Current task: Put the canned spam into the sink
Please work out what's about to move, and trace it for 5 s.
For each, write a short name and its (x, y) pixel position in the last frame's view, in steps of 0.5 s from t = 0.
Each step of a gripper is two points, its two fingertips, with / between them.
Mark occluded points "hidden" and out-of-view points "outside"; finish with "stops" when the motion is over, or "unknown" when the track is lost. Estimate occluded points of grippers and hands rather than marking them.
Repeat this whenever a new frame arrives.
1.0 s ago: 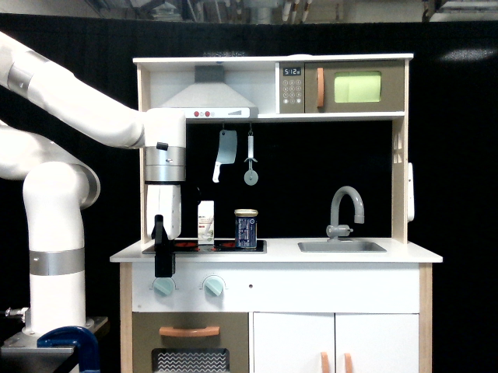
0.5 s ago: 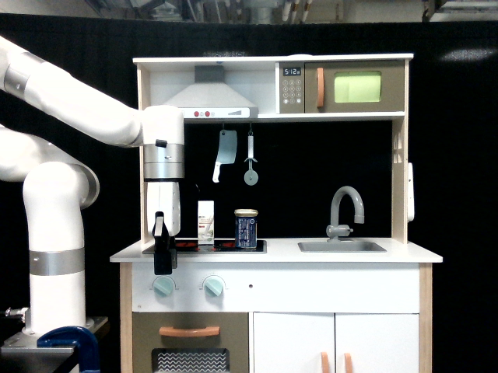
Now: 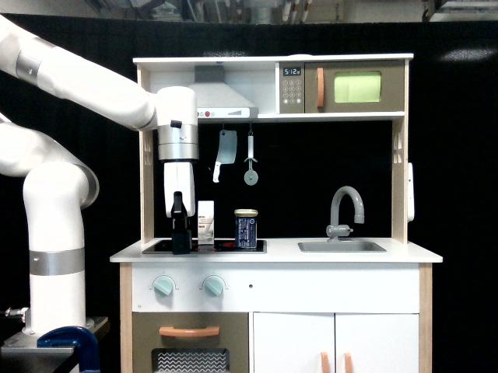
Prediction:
blue spam can: (246, 229) (246, 229) (246, 229) (246, 229) (246, 229) (246, 229) (246, 229) (246, 229) (246, 229) (245, 229) (258, 221)
gripper: (182, 242)/(183, 247) (199, 222)/(218, 225) (218, 216)/(256, 220) (221, 214)/(261, 218) (215, 215)/(254, 219) (219, 218)/(258, 222) (224, 217)/(262, 222) (229, 217)/(265, 221) (229, 219)/(265, 223) (242, 224)/(249, 225) (264, 219)/(264, 219)

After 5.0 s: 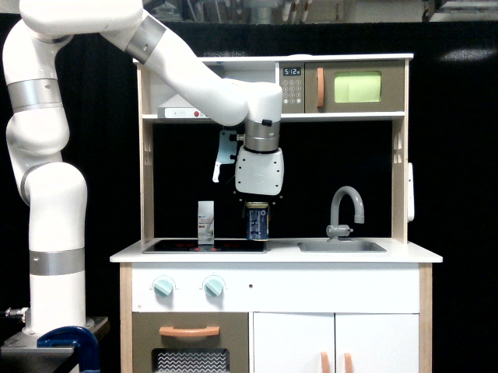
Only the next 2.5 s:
blue spam can: (258, 221) (308, 227) (317, 229) (323, 249) stops
gripper: (264, 219)/(264, 219) (305, 221)/(305, 221) (303, 220)/(333, 223) (295, 219)/(331, 223) (262, 201)/(300, 205) (234, 189)/(274, 193)

